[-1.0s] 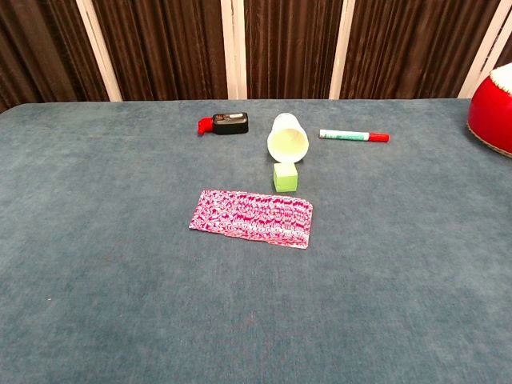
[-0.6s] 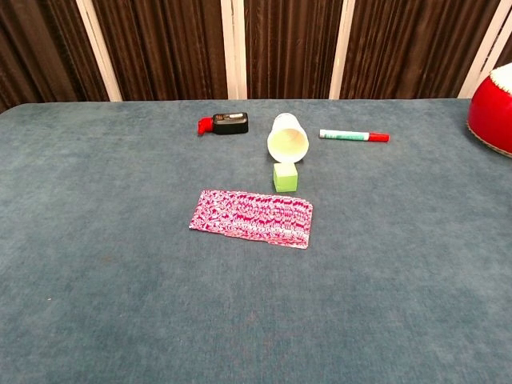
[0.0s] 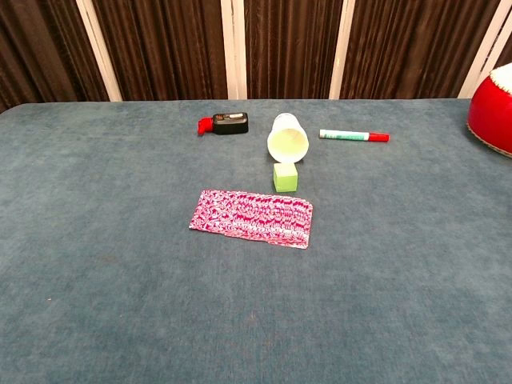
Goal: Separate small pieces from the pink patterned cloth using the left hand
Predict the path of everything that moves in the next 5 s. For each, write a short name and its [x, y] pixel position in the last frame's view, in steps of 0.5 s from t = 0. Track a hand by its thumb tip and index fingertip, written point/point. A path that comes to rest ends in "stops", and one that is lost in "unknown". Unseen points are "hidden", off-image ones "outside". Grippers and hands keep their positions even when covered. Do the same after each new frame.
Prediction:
pink patterned card: [211, 210] [211, 210] [211, 210] [211, 210] [211, 210] [211, 210] [192, 208] [140, 205] [87, 207] stops
left robot hand: outside [0, 94]/[57, 78] [78, 143]/[126, 132] [139, 186]/[182, 172] [164, 210]/[204, 196] [170, 221]/[207, 207] [152, 223]/[189, 208] [97, 219]/[137, 204] [52, 205]/[96, 191] [118, 184]/[162, 169] [186, 224]/[224, 210]

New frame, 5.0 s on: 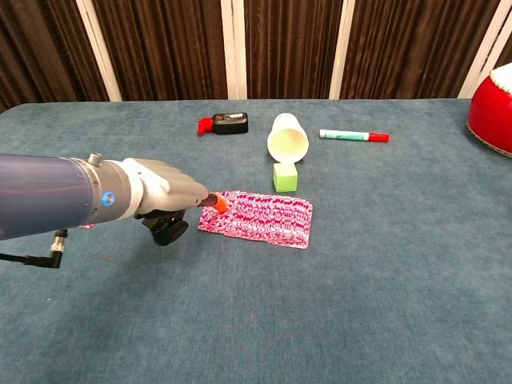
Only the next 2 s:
pink patterned card: [218, 212] [210, 199] [182, 178] [169, 161] [169, 159]
left robot hand: [186, 224]/[224, 210] [180, 217]/[213, 201] [154, 196]/[185, 180] [146, 173]/[174, 158] [153, 158]/[183, 139]

